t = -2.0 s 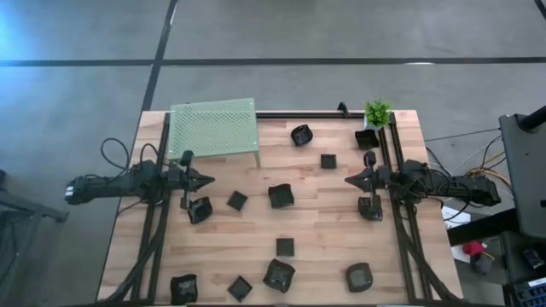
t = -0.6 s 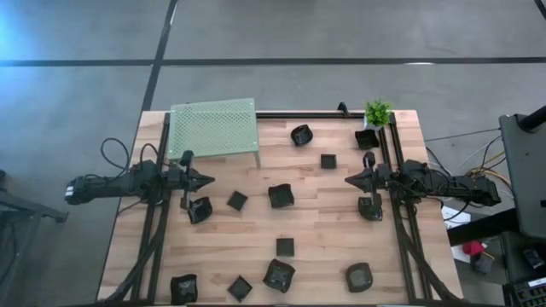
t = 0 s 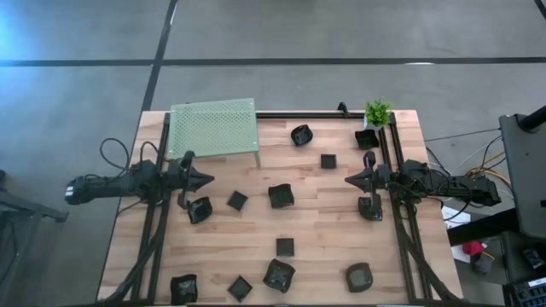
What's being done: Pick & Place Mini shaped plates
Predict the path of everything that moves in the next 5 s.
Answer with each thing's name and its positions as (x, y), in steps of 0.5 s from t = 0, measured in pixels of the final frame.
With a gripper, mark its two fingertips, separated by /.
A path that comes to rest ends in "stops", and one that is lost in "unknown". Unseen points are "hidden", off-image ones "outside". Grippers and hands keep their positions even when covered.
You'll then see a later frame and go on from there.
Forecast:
robot's left gripper: (215, 180)/(215, 180) (217, 172)/(217, 172) (232, 175)/(232, 175) (234, 187)/(234, 187) (230, 194)/(230, 194) (230, 195)/(230, 195) (228, 193)/(230, 197) (223, 189)/(227, 192) (226, 192)/(229, 195) (227, 192)/(230, 195) (231, 198)/(234, 201)

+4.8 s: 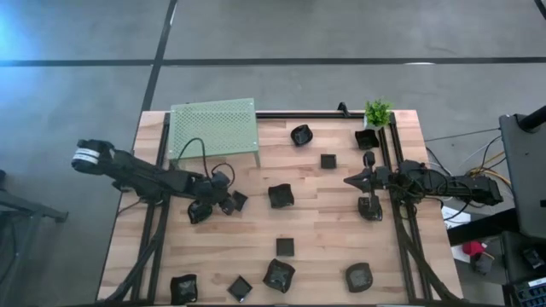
small black square plate: (237, 200) (241, 204) (241, 206) (247, 204) (253, 199) (246, 180) (231, 153) (215, 135) (195, 132) (185, 130) (182, 130)
robot's left gripper: (229, 197)/(233, 200) (233, 201)/(234, 201) (234, 202)/(234, 202) (243, 200)/(243, 200) (248, 193)/(248, 193) (245, 180)/(245, 180) (229, 148)/(229, 148) (204, 129)/(204, 129) (181, 128)/(181, 128) (175, 131)/(175, 131) (175, 131)/(175, 131)

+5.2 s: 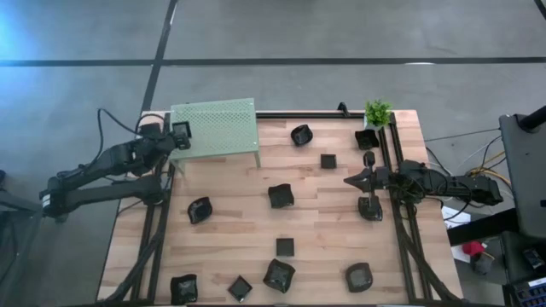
robot's left gripper: (176, 132)/(176, 132) (177, 134)/(177, 134) (178, 134)/(178, 134) (177, 136)/(180, 136) (176, 135)/(180, 135) (179, 131)/(183, 132) (196, 140)/(196, 140) (215, 172)/(215, 172) (214, 198)/(214, 198) (197, 198)/(197, 198) (194, 200)/(195, 201)

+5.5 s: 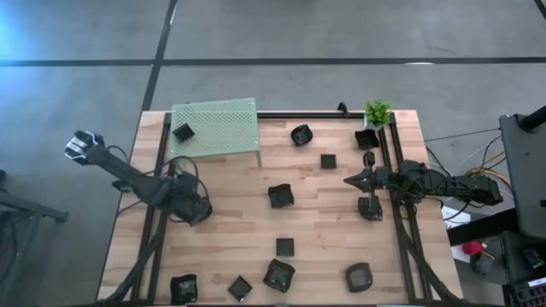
black wavy-edged dish: (200, 210) (200, 210) (200, 210) (201, 210) (204, 209) (214, 204) (219, 185) (216, 159) (214, 132) (215, 127) (216, 127)
robot's left gripper: (191, 194)/(195, 196) (194, 197)/(198, 199) (195, 199)/(199, 201) (194, 201)/(198, 204) (197, 204)/(197, 204) (206, 197)/(206, 197) (211, 175)/(211, 175) (206, 139)/(206, 139) (203, 121)/(203, 121) stops

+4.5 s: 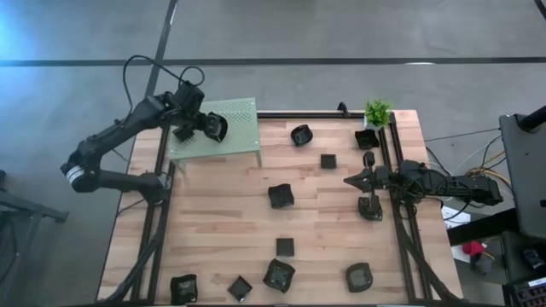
robot's left gripper: (205, 122)/(205, 122) (206, 123)/(206, 123) (205, 122)/(205, 122) (199, 120)/(203, 121) (204, 118)/(206, 119) (220, 151)/(220, 151) (230, 187)/(230, 187) (243, 204)/(243, 204) (249, 210)/(249, 210) stops
robot's right gripper: (344, 181)/(344, 180) (344, 181)/(344, 181) (344, 181)/(344, 181) (344, 181)/(344, 181) (344, 180)/(344, 180) (346, 176)/(346, 176) (344, 173)/(344, 173) (330, 181)/(330, 181) (323, 183)/(323, 183) (312, 187)/(311, 183) (292, 190)/(292, 185)

